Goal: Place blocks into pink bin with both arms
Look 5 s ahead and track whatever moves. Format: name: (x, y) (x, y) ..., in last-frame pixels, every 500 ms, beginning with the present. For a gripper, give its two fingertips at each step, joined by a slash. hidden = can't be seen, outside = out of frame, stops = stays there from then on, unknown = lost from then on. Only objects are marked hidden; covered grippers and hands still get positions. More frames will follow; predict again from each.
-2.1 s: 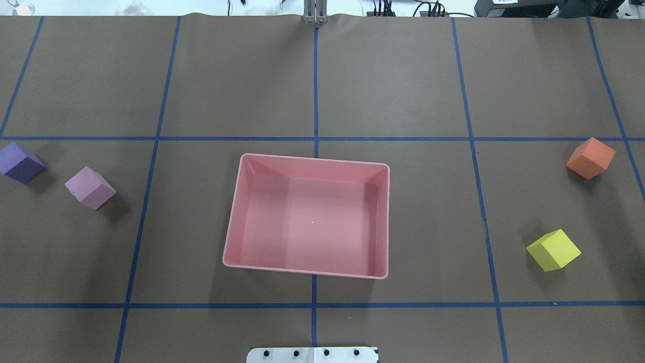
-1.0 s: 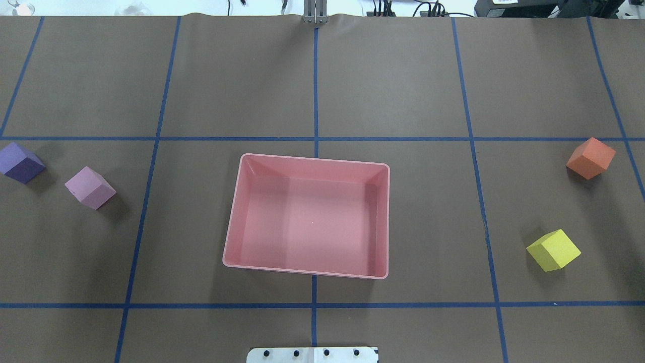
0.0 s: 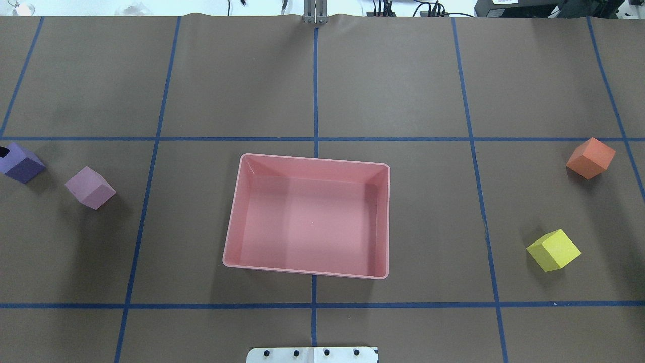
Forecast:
purple block: (20, 163) (20, 163) (20, 163) (36, 148) (65, 120) (173, 136) (276, 185) (324, 211) stops
orange block: (591, 158) (591, 158) (591, 158) (591, 158) (591, 158) (591, 158) (591, 158) (591, 158) (591, 158) (589, 159) (572, 156)
robot's left gripper: outside/(8, 155) (6, 146)/(23, 168) (11, 156)/(28, 178) (28, 151)/(40, 166) (61, 117)/(78, 125) (171, 138)/(192, 137) (270, 193)/(293, 190) (279, 216)/(316, 214) stops
robot's right gripper: outside outside outside outside outside outside outside (642, 157)/outside (593, 153)/(619, 136) (581, 167)/(606, 149) (577, 168)/(594, 157)

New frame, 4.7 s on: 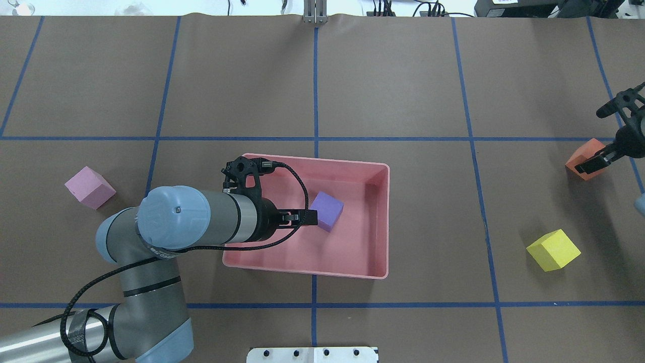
orange block: (589, 159) (564, 154) (539, 150) hidden hidden hidden (300, 249) stops
robot's left gripper: (278, 221)/(315, 219) (273, 219)/(309, 218) (201, 196)/(235, 201) (121, 167)/(150, 180) (81, 146)/(106, 165) (57, 138)/(79, 159) (54, 136)/(78, 155) (57, 138)/(84, 156) (69, 165)/(94, 185) (76, 178)/(100, 200) (80, 181)/(104, 203)
robot's right gripper: (579, 170)/(603, 153) (571, 164)/(590, 155) (535, 145)/(558, 149) (463, 156)/(489, 168) (370, 193)/(398, 207) (304, 217)/(337, 236) (338, 202)/(382, 218) (406, 164)/(454, 174) (460, 160)/(509, 162) (503, 156)/(553, 153) (545, 150)/(594, 142)

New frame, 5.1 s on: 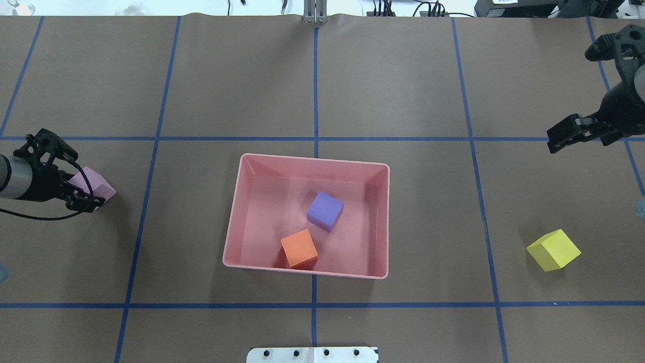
light pink block: (91, 188) (110, 183) (134, 178) (225, 186) (270, 208) (286, 221) stops
yellow block: (553, 250) (553, 250) (553, 250) (553, 250) (553, 250) (553, 250) (553, 250) (553, 250) (553, 250) (551, 245) (533, 215)
robot's left gripper: (81, 182)/(104, 203) (96, 182)/(111, 196) (125, 172)/(143, 185) (219, 185)/(241, 191) (265, 205)/(304, 206) (267, 206)/(306, 206) (266, 206)/(305, 206) (265, 207)/(303, 207) (264, 207)/(303, 207) (259, 203)/(297, 205) (197, 178)/(235, 191)
robot's right gripper: (552, 149)/(601, 142) (591, 156)/(636, 146) (609, 172)/outside (607, 173)/(643, 165) (576, 173)/(612, 166) (546, 205)/(580, 196) (548, 237)/(582, 224) (549, 252)/(582, 237) (545, 259)/(576, 244) (543, 254)/(563, 244) (535, 220)/(555, 217)

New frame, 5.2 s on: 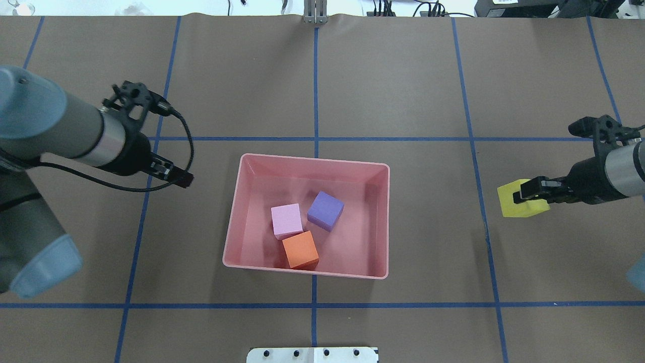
yellow block: (523, 199) (462, 178) (391, 208) (361, 239) (346, 254) stops
robot's left gripper: (156, 164)/(191, 181) (29, 126)/(57, 150) outside outside outside outside outside outside outside outside outside
robot's right gripper: (516, 200)/(536, 202) (453, 173)/(477, 180) (372, 204)/(398, 214) (355, 237)/(392, 250) (378, 199)/(425, 213) (456, 136)/(506, 141) (559, 106)/(607, 102) outside outside outside outside

